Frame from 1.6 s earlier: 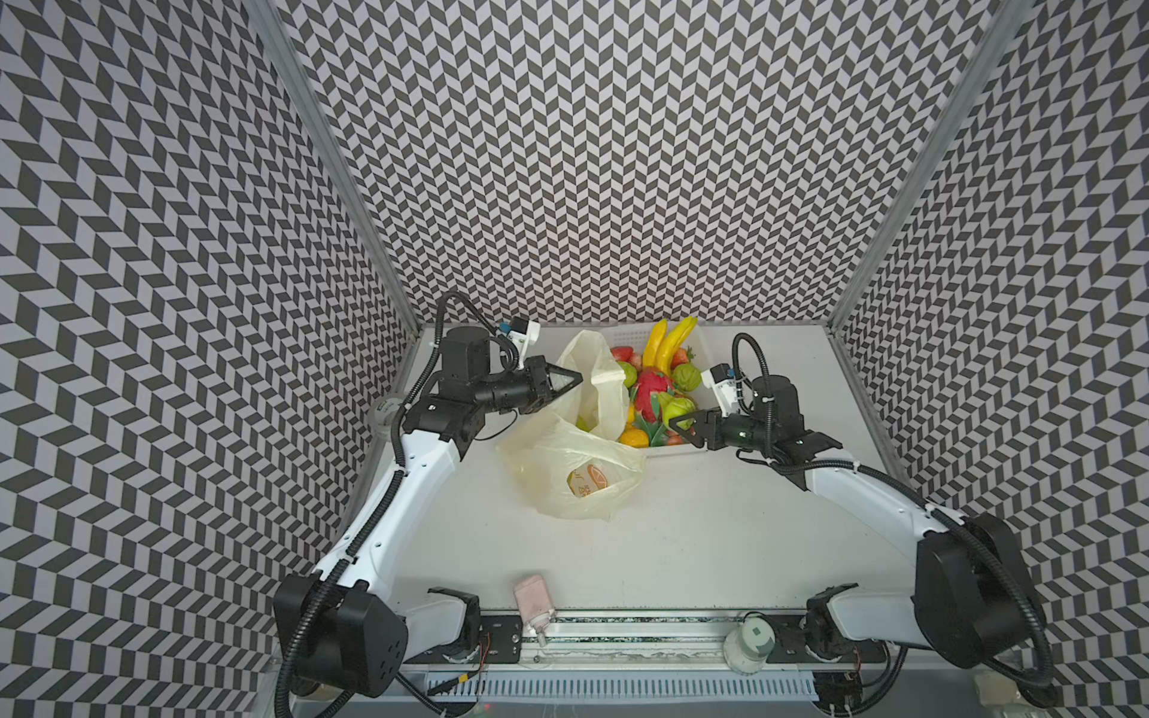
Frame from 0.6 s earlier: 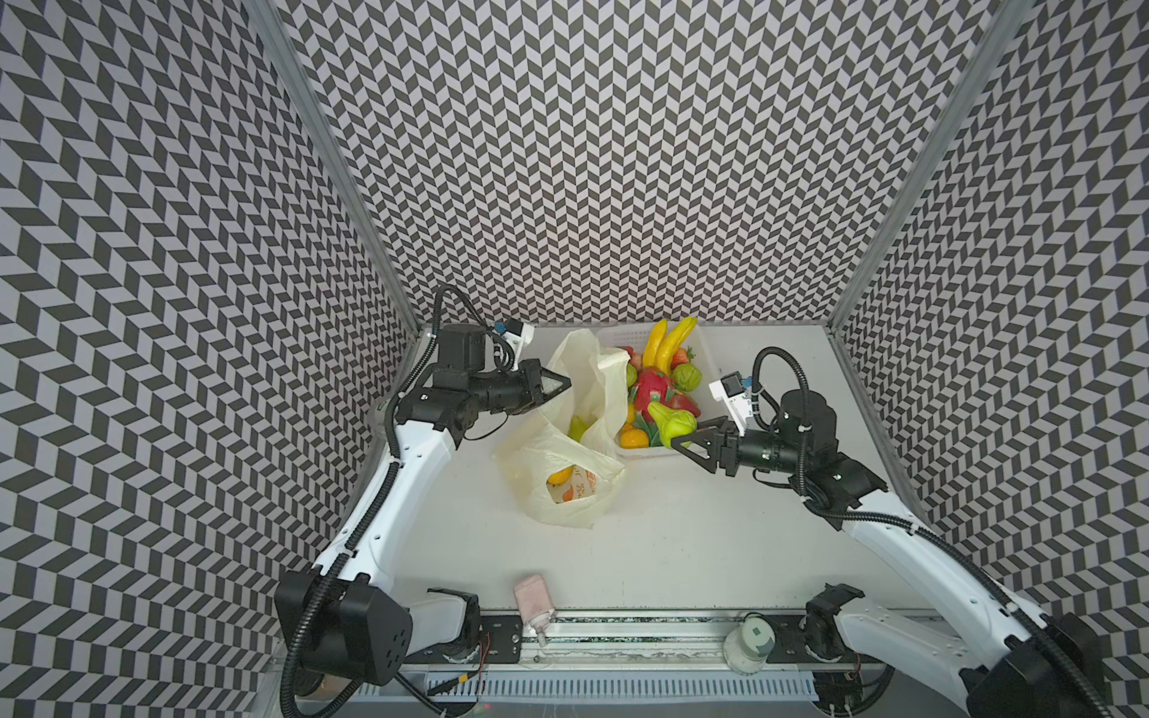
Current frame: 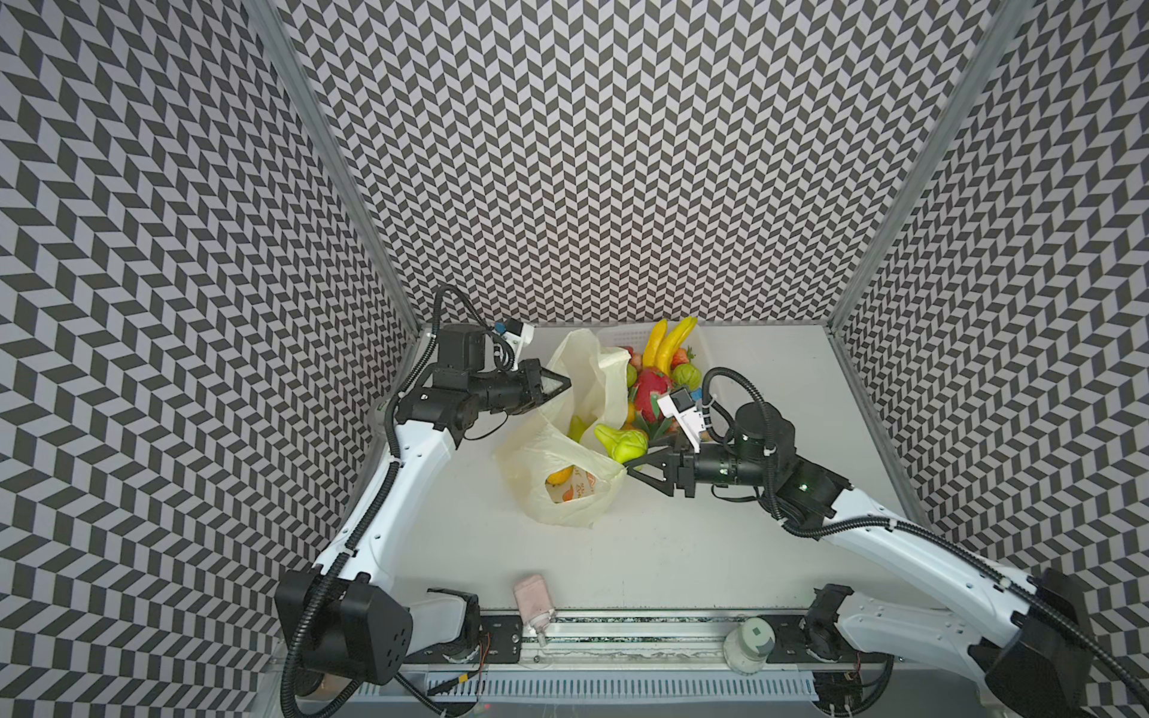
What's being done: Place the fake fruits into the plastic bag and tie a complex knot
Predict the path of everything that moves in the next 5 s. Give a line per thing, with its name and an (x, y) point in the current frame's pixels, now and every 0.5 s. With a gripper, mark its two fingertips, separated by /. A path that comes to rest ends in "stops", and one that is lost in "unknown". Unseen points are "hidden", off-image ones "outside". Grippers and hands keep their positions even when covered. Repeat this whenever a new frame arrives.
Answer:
green pear: (623, 443) (597, 437) (574, 431) hidden hidden hidden (575, 428) (567, 422) stops
robot's left gripper: (570, 382)/(570, 382) (571, 382)/(571, 382) (571, 380)/(572, 380) (571, 380)/(572, 380) (566, 381)/(567, 381) (566, 381)/(567, 381) (542, 378)/(542, 378) (528, 382)/(529, 382) stops
robot's right gripper: (624, 467)/(630, 455) (576, 458)/(586, 448) (562, 454)/(578, 443) (562, 455)/(582, 442) (580, 446)/(602, 429) (574, 464)/(595, 450) (630, 417)/(631, 417) (638, 415)/(643, 413) (667, 397)/(695, 387) (669, 385)/(703, 387) (650, 386)/(684, 391)

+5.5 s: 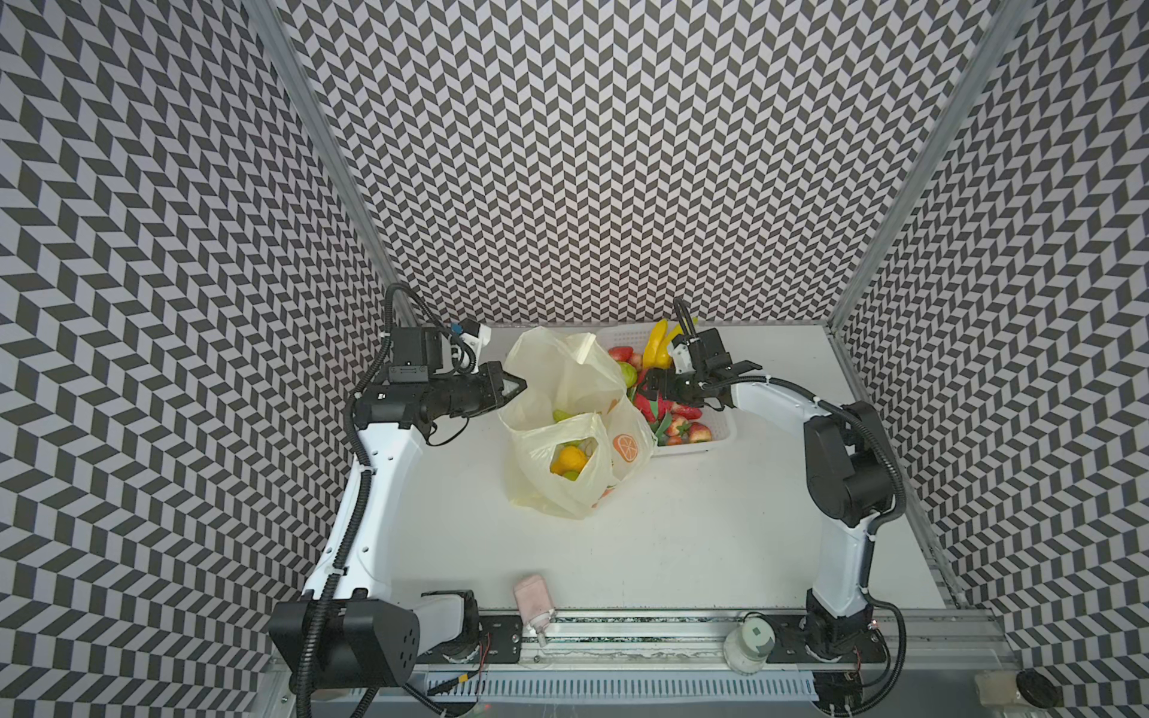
red dragon fruit: (655, 400) (658, 401) (664, 398) (683, 381) (704, 369) (676, 382) (619, 391) (590, 394) (575, 409) (569, 421) (562, 433)
robot's right gripper: (637, 388)/(671, 394) (632, 392)/(662, 396) (642, 392)/(672, 395) (662, 370)/(695, 371) (688, 353)/(722, 353) (657, 395)/(682, 378) (599, 403)/(627, 375) (568, 417)/(596, 386) (560, 428)/(589, 399) stops

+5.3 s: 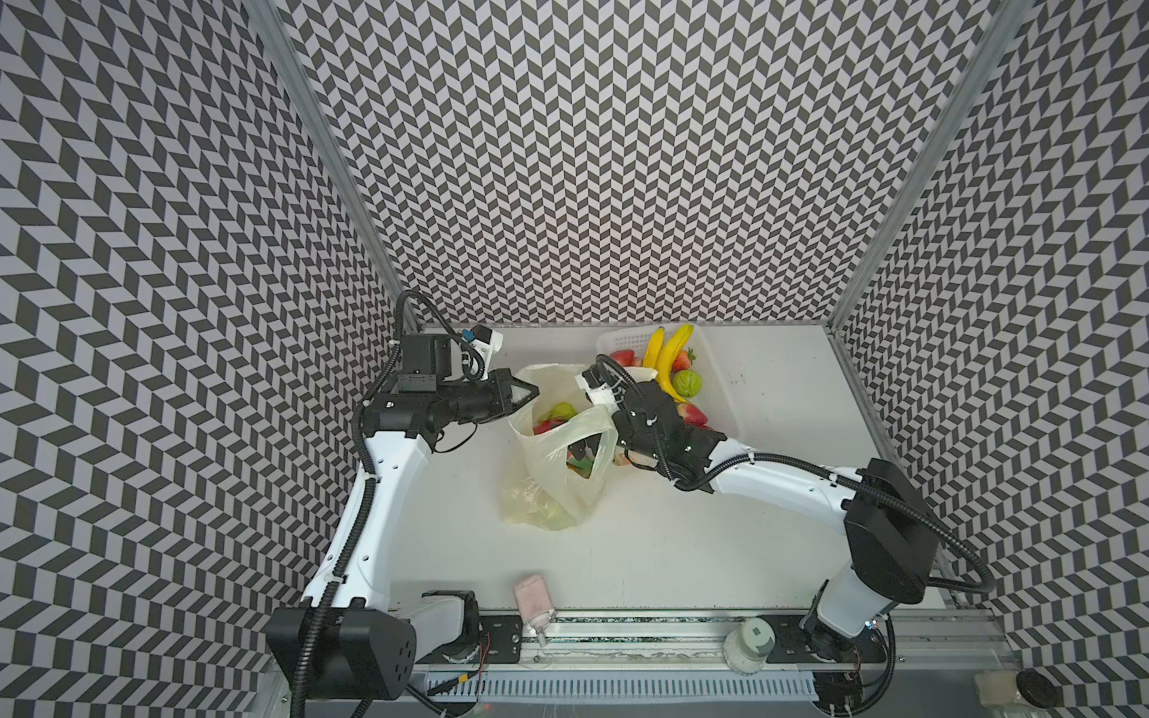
robot's right gripper: (551, 427)/(584, 397) (568, 421)/(595, 399) (605, 431)/(621, 419) (636, 429)/(650, 420) (677, 421)/(699, 411) (678, 413)/(703, 403) (684, 425)/(708, 410) (679, 426)/(702, 410) stops

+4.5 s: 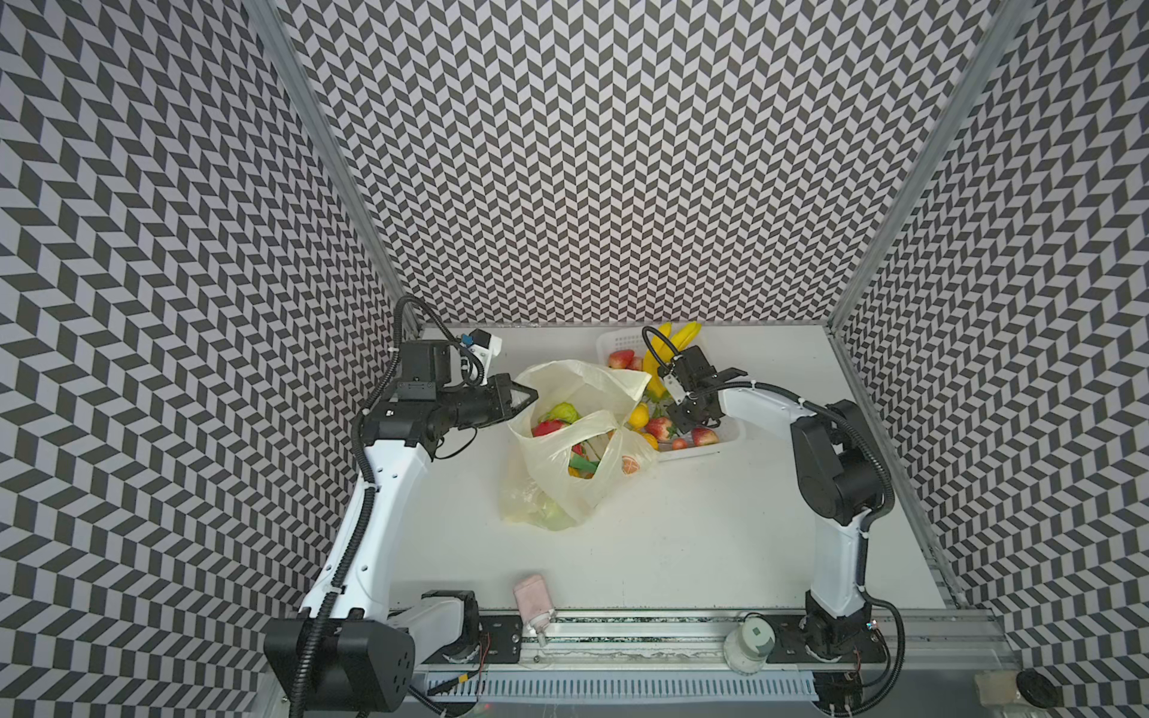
red strawberry: (689, 416) (691, 415) (698, 404) (700, 396) (702, 390) (693, 402) (646, 427) (609, 427) (586, 433) (581, 455) (585, 479)
robot's right gripper: (675, 421)/(690, 410) (680, 417)/(695, 407) (686, 405)/(702, 396) (686, 393)/(703, 385) (691, 390)/(708, 381) (681, 404)/(694, 395) (634, 437)/(644, 426) (593, 432)/(604, 421) (563, 436)/(574, 426) (560, 438)/(576, 424) (575, 439)/(594, 418)

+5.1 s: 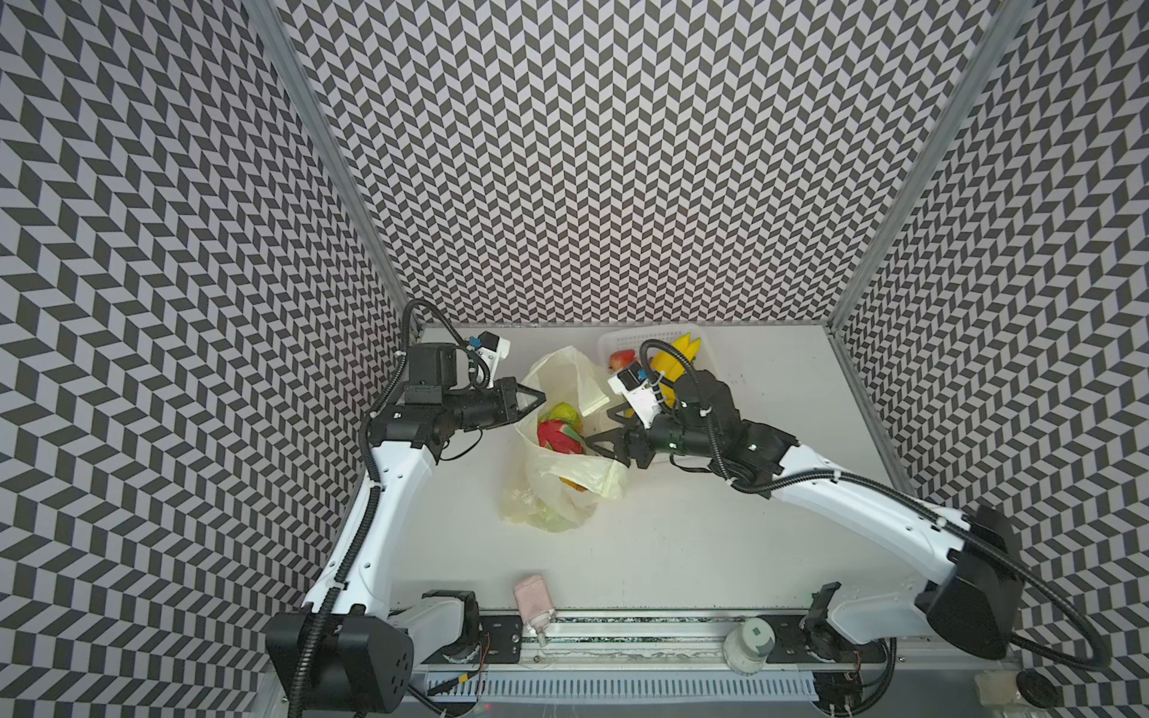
robot's left gripper: (545, 397)/(546, 397) (545, 398)/(546, 397) (546, 398)/(546, 398) (546, 398)/(547, 398) (546, 397)/(547, 397) (535, 387)/(548, 386) (515, 360)/(544, 378) (570, 383)/(602, 412) (607, 422)/(642, 461) (597, 425)/(630, 465) (615, 417)/(633, 437)
robot's right gripper: (587, 440)/(607, 414) (641, 429)/(664, 388) (625, 425)/(633, 382) (600, 425)/(602, 391) (588, 416)/(588, 414) (596, 396)/(596, 394) (612, 376)/(612, 375) (621, 368)/(622, 366) stops

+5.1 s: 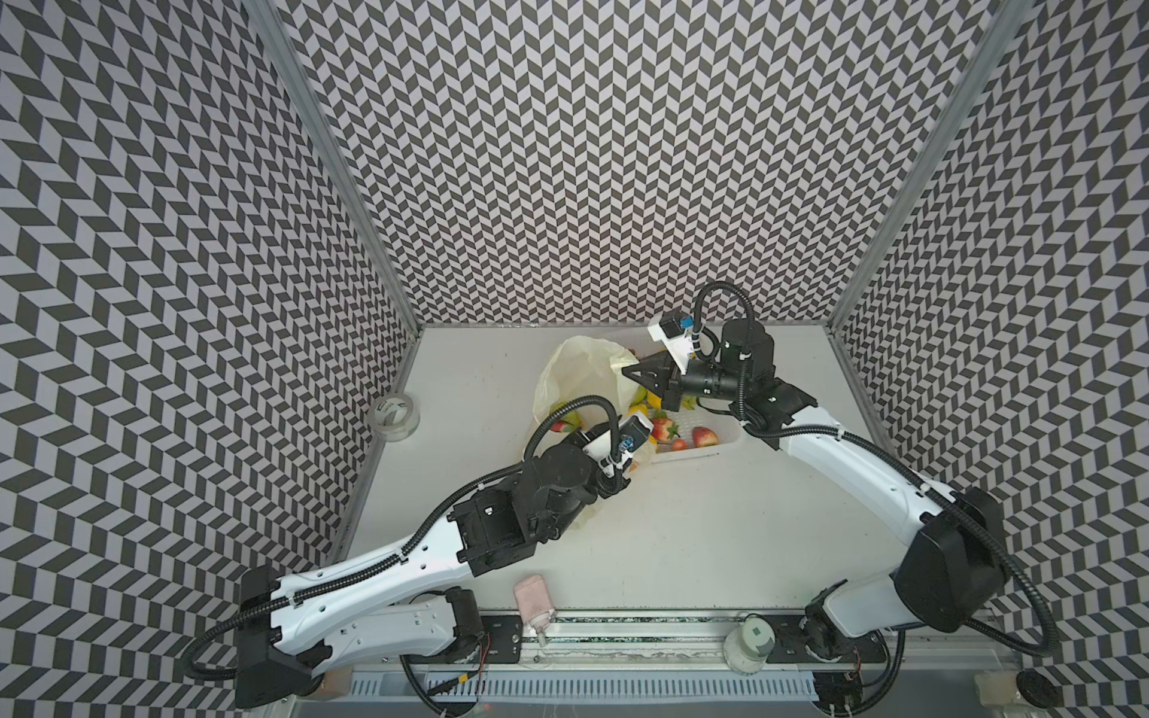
pale yellow plastic bag: (580, 427) (555, 427) (538, 432) (569, 411) (608, 416) (637, 427) stops
yellow banana bunch: (670, 377) (668, 381) (668, 381) (674, 376) (681, 364) (688, 354) stops
white plastic basket: (668, 393) (670, 395) (673, 396) (675, 395) (690, 391) (706, 388) stops
robot's left gripper: (620, 417)/(632, 429) (542, 355)/(543, 356) (467, 296)/(468, 297) (507, 322)/(507, 323) (556, 331)/(557, 332) (571, 339)/(572, 339) (588, 343)/(589, 344) (596, 353)/(597, 354) (599, 355)/(599, 356) (563, 340)/(574, 372) (588, 340)/(605, 380)
robot's right gripper: (624, 369)/(624, 368) (625, 345)/(625, 344) (629, 309)/(629, 308) (663, 321)/(664, 320) (736, 309)/(737, 308) (735, 335)/(750, 326) (701, 354)/(709, 323) (621, 361)/(627, 336) (604, 362)/(605, 358) (607, 354)/(607, 353) (606, 349)/(607, 348)

